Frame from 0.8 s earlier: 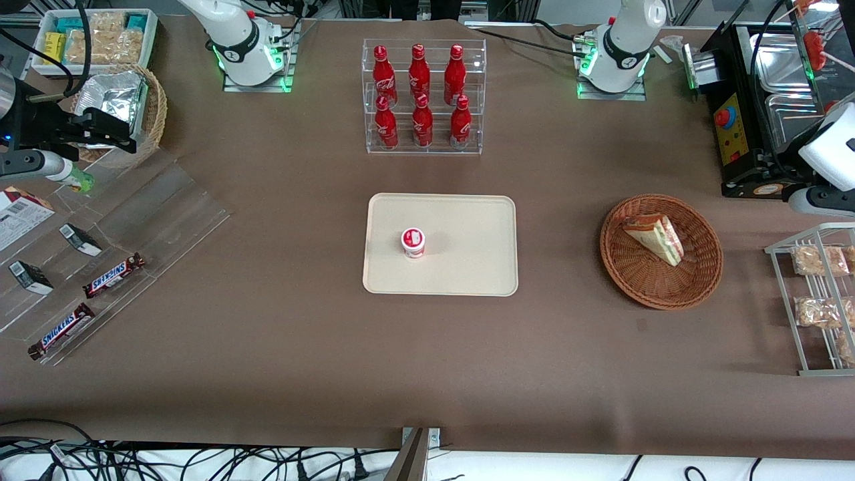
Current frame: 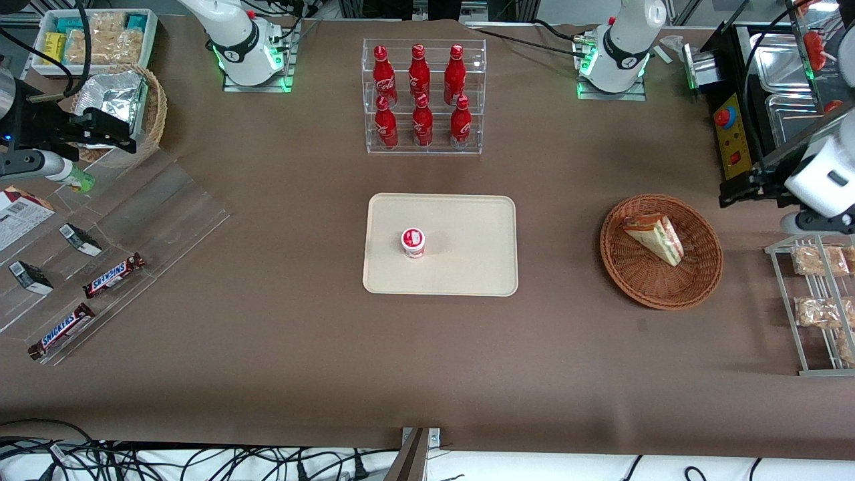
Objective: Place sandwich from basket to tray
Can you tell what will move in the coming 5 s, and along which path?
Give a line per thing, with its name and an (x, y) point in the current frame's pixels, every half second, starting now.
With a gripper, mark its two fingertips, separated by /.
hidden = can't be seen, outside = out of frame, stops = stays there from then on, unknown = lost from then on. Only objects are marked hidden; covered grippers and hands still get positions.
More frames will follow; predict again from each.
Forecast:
wrapped triangular sandwich: (656, 238) (656, 238) (656, 238) (656, 238) (656, 238) (656, 238) (665, 241) (673, 248) (645, 249) (569, 239) (514, 237)
gripper: (723, 202)/(777, 203) (693, 229)/(732, 213) (665, 236)/(695, 215) (654, 239)/(679, 218) (646, 244)/(669, 224) (651, 242)/(666, 230) (659, 239)/(665, 234) (678, 242)/(684, 239) (642, 239)/(649, 237) (564, 223)/(571, 223) (504, 223)/(511, 224)

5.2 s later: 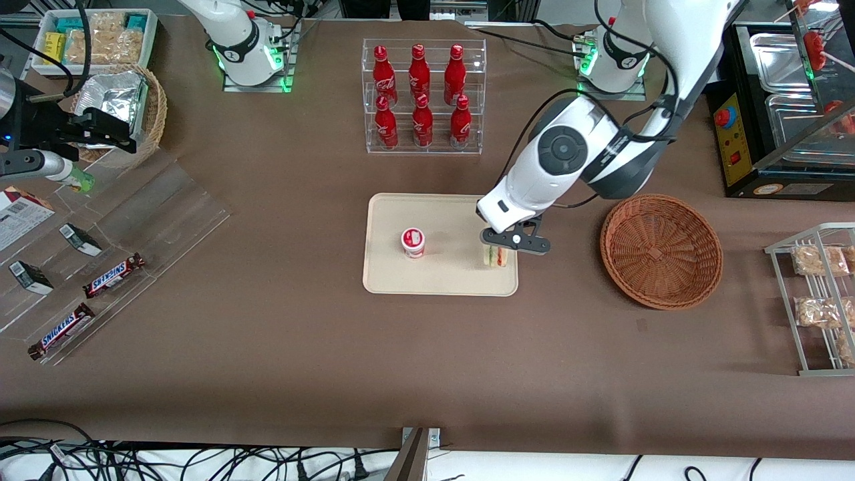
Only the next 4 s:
gripper: (494, 226)/(500, 227) (485, 230)/(491, 231) (480, 235)/(487, 235) (469, 236)/(499, 237) (497, 249)/(539, 243) (568, 256)/(612, 240) (617, 246)/(664, 230) (697, 211)/(751, 206) (712, 180)/(770, 185)

